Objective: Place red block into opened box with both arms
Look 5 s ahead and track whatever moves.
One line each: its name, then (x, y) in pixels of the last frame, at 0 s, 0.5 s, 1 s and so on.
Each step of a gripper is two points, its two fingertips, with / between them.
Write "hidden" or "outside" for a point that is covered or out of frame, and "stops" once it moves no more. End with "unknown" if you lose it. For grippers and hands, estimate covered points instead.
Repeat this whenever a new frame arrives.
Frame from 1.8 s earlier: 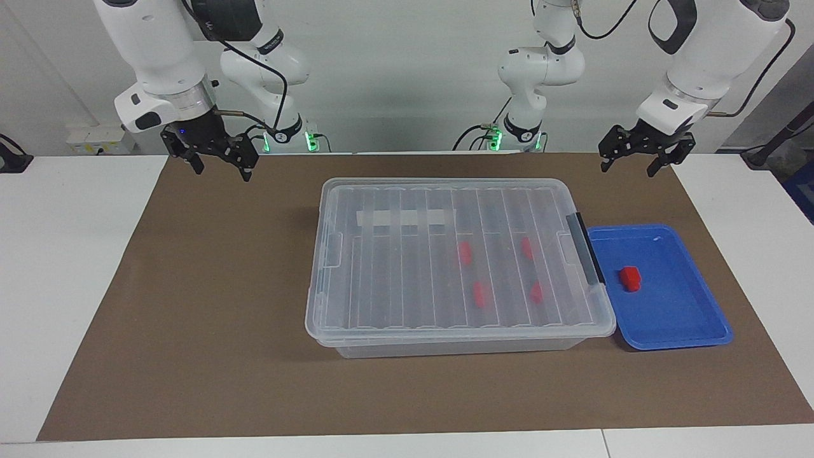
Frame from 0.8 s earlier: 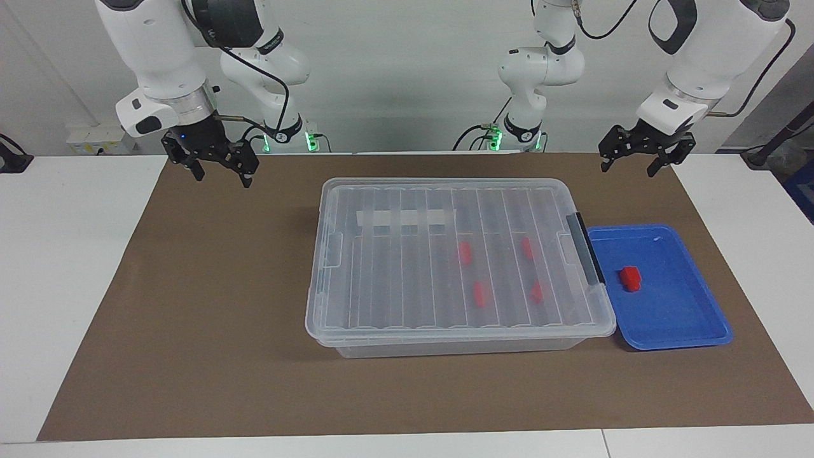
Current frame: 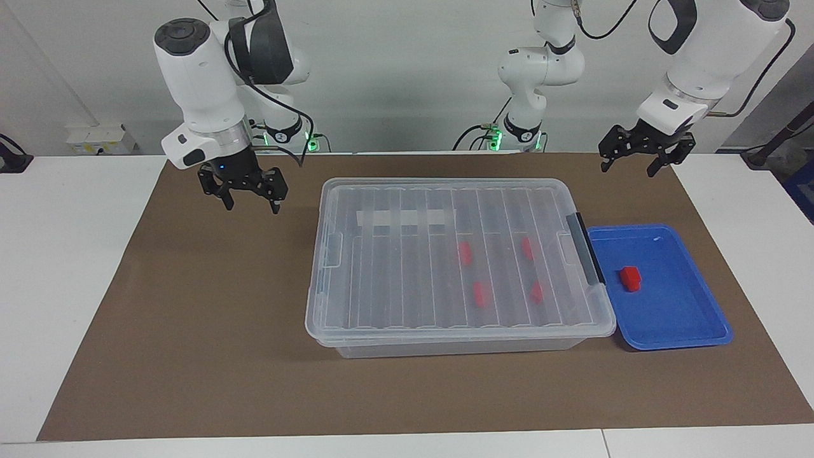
clear plastic lid: (455, 258) (455, 258) (455, 258) (455, 258) (444, 258) (417, 258) (382, 258) (359, 258) (349, 258) stops
robot's left gripper: (607, 168)/(650, 172) (607, 168)/(650, 172) (607, 168)/(650, 172) (607, 168)/(650, 172) (607, 168)/(650, 172) (607, 168)/(650, 172) (607, 168)/(650, 172) (607, 168)/(650, 172) (609, 167)/(652, 170) (639, 198)/(679, 197) (621, 250)/(659, 251)
robot's right gripper: (233, 207)/(276, 211) (272, 230)/(314, 231) (291, 233)/(331, 233) (292, 232)/(332, 233) (279, 232)/(319, 234) (250, 231)/(289, 231) (214, 233)/(254, 229) (193, 234)/(234, 228) (186, 234)/(227, 228) (192, 230)/(234, 227) (216, 202)/(259, 204)

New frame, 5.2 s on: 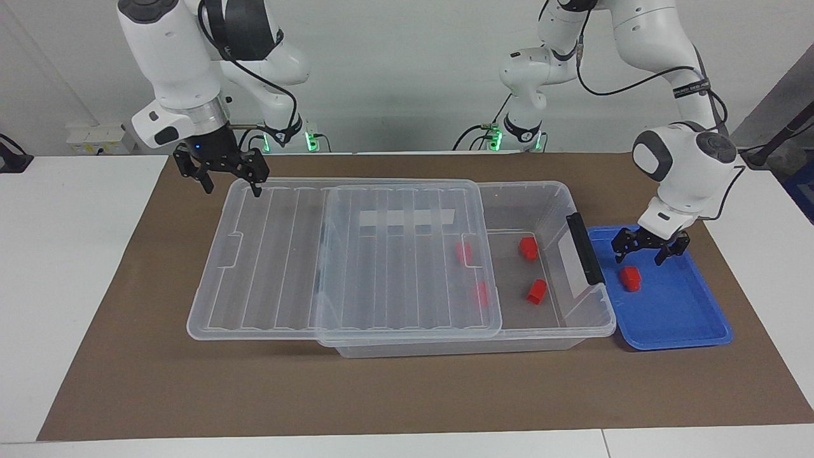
red block: (630, 277) (630, 277) (629, 278) (630, 278) (637, 261) (613, 247) (553, 256) (528, 273) (507, 269) stops
robot's left gripper: (621, 258)/(658, 260) (613, 272)/(648, 275) (613, 275)/(646, 277) (621, 277)/(634, 278) (639, 256)/(653, 257) (592, 240)/(606, 239) (540, 255)/(554, 253) (518, 272)/(531, 270) (499, 268)/(511, 266) stops
robot's right gripper: (212, 190)/(256, 194) (197, 171)/(243, 176) (198, 169)/(243, 175) (189, 169)/(234, 176) stops

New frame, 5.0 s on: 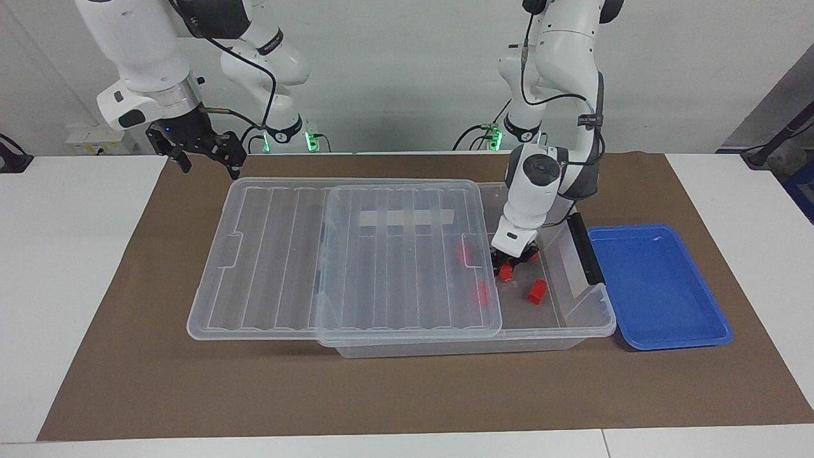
clear plastic lid: (348, 258) (348, 258) (348, 258) (348, 258) (348, 258) (348, 258) (360, 258) (400, 258) (428, 258) (441, 258) (449, 258)
robot's left gripper: (497, 270)/(510, 268) (491, 269)/(521, 264) (510, 252)/(543, 245) (579, 227)/(619, 221) (631, 206)/(675, 204) (629, 185)/(673, 183) (623, 183)/(665, 181) stops
robot's right gripper: (189, 169)/(234, 176) (189, 169)/(234, 176) (181, 169)/(225, 177) (174, 196)/(215, 204) (173, 228)/(184, 230) (182, 254)/(183, 254) (216, 261)/(217, 261) (257, 258)/(258, 258) (287, 253)/(287, 253) (302, 249)/(303, 249) (307, 247)/(308, 247)

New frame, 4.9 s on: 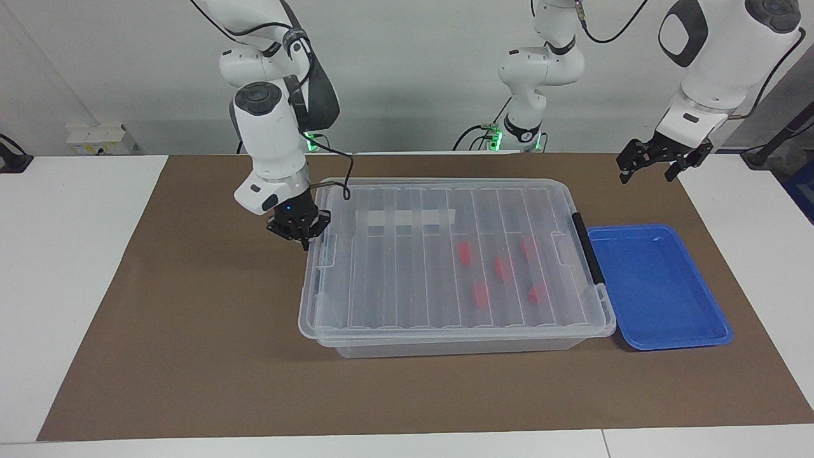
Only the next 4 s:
robot's right gripper: (307, 247)/(308, 247) (308, 247)/(310, 247) (311, 246)/(314, 246) (269, 242)/(295, 242) (208, 200)/(250, 206) (192, 162)/(238, 168) (197, 166)/(242, 172) stops

